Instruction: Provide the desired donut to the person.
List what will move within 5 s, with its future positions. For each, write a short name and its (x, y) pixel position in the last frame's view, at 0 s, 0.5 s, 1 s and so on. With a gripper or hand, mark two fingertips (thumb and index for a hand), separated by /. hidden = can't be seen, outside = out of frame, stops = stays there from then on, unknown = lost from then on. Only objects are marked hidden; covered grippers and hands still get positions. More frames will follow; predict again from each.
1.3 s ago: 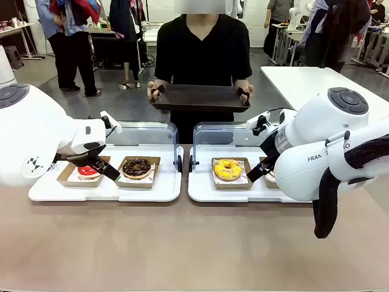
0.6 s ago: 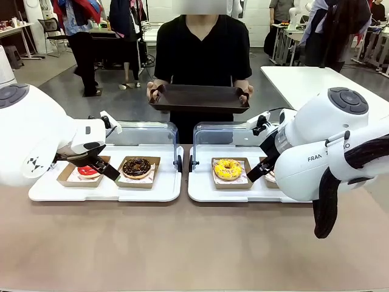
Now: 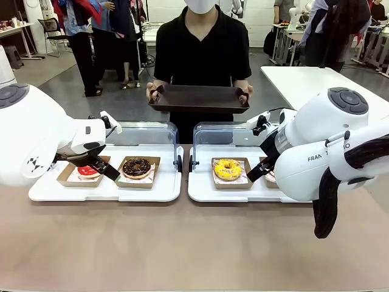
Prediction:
dark brown serving tray with handles: (199, 99) (199, 99) (199, 99) (199, 99) (199, 99) (198, 97) (197, 97) (195, 98) (193, 98) (191, 97) (189, 96)
hand on the left: (149, 97)/(155, 98) (149, 97)/(155, 98) (149, 97)/(155, 98) (149, 97)/(155, 99) (148, 99)/(154, 99) (148, 95)/(154, 97) (148, 93)/(153, 96) (146, 95)/(150, 98) (144, 95)/(148, 99) (142, 94)/(146, 98) (140, 93)/(145, 98)
hand on the right: (250, 96)/(244, 101) (250, 96)/(244, 101) (250, 96)/(244, 101) (250, 96)/(244, 101) (250, 96)/(244, 100) (250, 95)/(244, 98) (248, 94)/(243, 98) (246, 94)/(241, 99) (244, 94)/(239, 99) (252, 76)/(256, 79) (279, 78)/(286, 84)
robot's left gripper: (116, 180)/(96, 166) (107, 171)/(88, 157) (74, 129)/(54, 114) (70, 117)/(49, 103) (70, 116)/(50, 104) (44, 109)/(44, 106) (3, 110)/(11, 106) outside outside stops
robot's right gripper: (270, 166)/(249, 180) (273, 156)/(252, 170) (300, 112)/(275, 127) (303, 104)/(277, 120) (303, 103)/(279, 118) (325, 101)/(324, 109) (369, 105)/(383, 111) outside outside stops

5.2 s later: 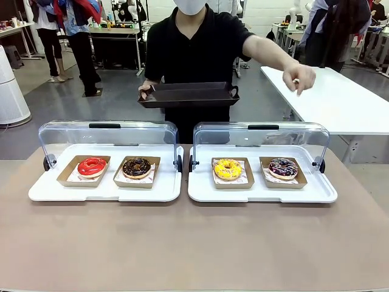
hand on the right: (292, 89)/(298, 96) (288, 92)/(295, 103) (285, 95)/(292, 111) (282, 98)/(290, 118) (284, 99)/(291, 119) (286, 100)/(293, 119) (288, 100)/(294, 119) (288, 99)/(294, 119) (288, 97)/(294, 118) stops
robot's right gripper: outside outside outside outside (325, 141)/(342, 161) (306, 150)/(317, 176) (300, 157)/(311, 183) (300, 156)/(310, 181) (290, 176)/(297, 197) (278, 177)/(281, 197) (277, 176)/(280, 197)

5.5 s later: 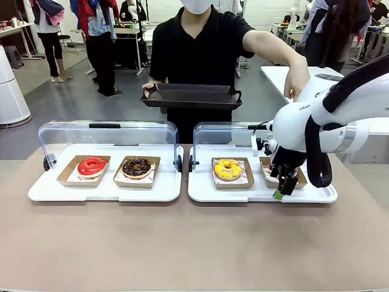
dark sprinkled donut in a cardboard box: (283, 172) (283, 172) (283, 172) (283, 172) (283, 172) (284, 173) (288, 172) (294, 154) (287, 126) (259, 103) (259, 103)
dark brown serving tray with handles: (191, 97) (191, 97) (191, 98) (191, 99) (192, 100) (193, 99) (193, 99) (192, 98) (190, 98) (187, 97) (185, 102)
hand on the left: (143, 91)/(148, 96) (143, 91)/(148, 97) (143, 92)/(147, 97) (142, 92)/(147, 98) (143, 94)/(148, 99) (143, 96)/(148, 99) (141, 98)/(147, 98) (139, 99)/(146, 98) (135, 98)/(143, 97) (128, 97)/(137, 97) (125, 101)/(134, 102)
hand on the right: (286, 96)/(292, 117) (286, 96)/(292, 117) (276, 95)/(281, 115) (254, 93)/(256, 111) (245, 94)/(242, 105) (245, 95)/(239, 101) (245, 95)/(239, 100) (244, 94)/(238, 100) (243, 93)/(237, 99) (241, 90)/(236, 97) (243, 96)/(238, 102)
robot's right gripper: (273, 179)/(276, 199) (273, 174)/(276, 194) (272, 177)/(275, 196) (273, 179)/(276, 194) (273, 186)/(274, 189) (273, 187)/(273, 189) (275, 185)/(275, 186) (292, 177)/(292, 178) (269, 124)/(269, 124) (244, 109)/(244, 109) (244, 109)/(244, 110)

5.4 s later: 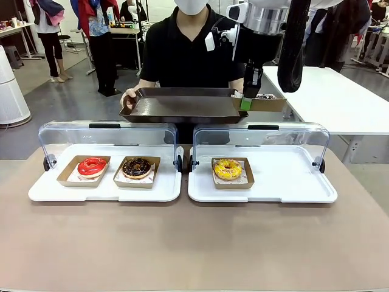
dark sprinkled donut in a cardboard box: (259, 103) (259, 103) (231, 94) (227, 99) (222, 104) (219, 106) (217, 105) (217, 103) (218, 100) (221, 96) (223, 97)
dark brown serving tray with handles: (184, 106) (185, 107) (187, 107) (186, 107) (186, 107) (185, 106) (184, 106) (184, 105) (186, 102) (192, 98) (196, 98)
hand on the left: (122, 104)/(131, 106) (123, 105)/(132, 108) (125, 106)/(133, 108) (124, 106)/(133, 108) (124, 105)/(133, 108) (124, 105)/(132, 108) (123, 105)/(131, 108) (122, 104)/(131, 106) (126, 101)/(134, 102) (136, 99)/(144, 98) (141, 100)/(149, 98)
hand on the right: (244, 100)/(239, 106) (248, 102)/(242, 108) (251, 104)/(244, 109) (250, 103)/(243, 109) (250, 102)/(243, 108) (249, 102)/(242, 108) (248, 102)/(241, 107) (246, 100)/(240, 105) (247, 97)/(240, 101) (248, 95)/(241, 97) (248, 95)/(242, 99)
robot's right gripper: (244, 109)/(244, 110) (244, 109)/(244, 110) (218, 101)/(218, 101) (208, 107)/(207, 107) (208, 106)/(206, 113) (208, 100)/(205, 113) (210, 99)/(207, 113) (216, 94)/(215, 107) (317, 72)/(327, 88) (344, 106)/(354, 124) (342, 110)/(351, 129)

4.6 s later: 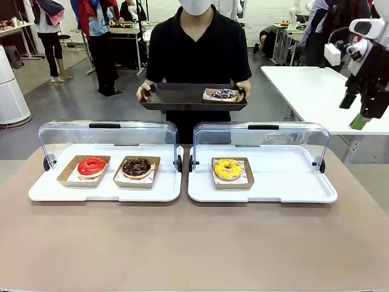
dark sprinkled donut in a cardboard box: (221, 96) (223, 97) (223, 97) (225, 95) (226, 96) (226, 96) (229, 96) (228, 96) (226, 96) (224, 94) (222, 93)
dark brown serving tray with handles: (193, 97) (196, 99) (197, 99) (198, 97) (199, 97) (200, 97) (203, 97) (201, 96) (199, 96) (197, 95) (194, 95)
hand on the left: (138, 99)/(146, 97) (142, 100)/(150, 99) (143, 100)/(151, 99) (145, 99)/(153, 97) (146, 100)/(154, 97) (146, 100)/(154, 97) (151, 99)/(158, 97) (134, 86)/(135, 92) (117, 73)/(112, 88) (74, 91)/(67, 107) (70, 96)/(64, 115)
hand on the right: (248, 94)/(241, 97) (249, 96)/(243, 99) (249, 96)/(243, 99) (250, 95)/(244, 96) (250, 95)/(244, 97) (251, 95)/(245, 97) (254, 95)/(248, 97) (248, 91)/(246, 97) (241, 87)/(245, 96) (238, 83)/(243, 94) (236, 82)/(241, 93)
robot's right gripper: (343, 110)/(352, 129) (342, 110)/(352, 129) (342, 110)/(352, 129) (342, 111)/(352, 130) (361, 111)/(380, 121) outside outside outside stops

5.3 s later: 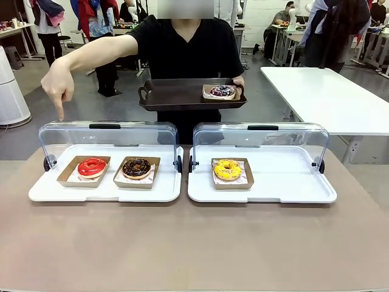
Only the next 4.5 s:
hand on the left: (68, 100)/(62, 120) (70, 100)/(65, 120) (72, 100)/(67, 119) (74, 100)/(70, 119) (75, 100)/(71, 119) (75, 100)/(72, 120) (75, 101)/(72, 120) (75, 101)/(72, 120) (74, 101)/(70, 120) (79, 98)/(73, 115)
hand on the right: (234, 81)/(239, 92) (236, 82)/(241, 93) (238, 82)/(243, 94) (240, 83)/(244, 95) (242, 85)/(246, 98) (242, 86)/(246, 99) stops
robot's left gripper: outside (13, 179)/(27, 157) (27, 192)/(41, 173) (28, 192)/(42, 172) (30, 192)/(44, 173) (51, 189)/(63, 172) (57, 190)/(69, 173) (57, 192)/(69, 175) (65, 188)/(68, 184) (66, 187)/(66, 185)

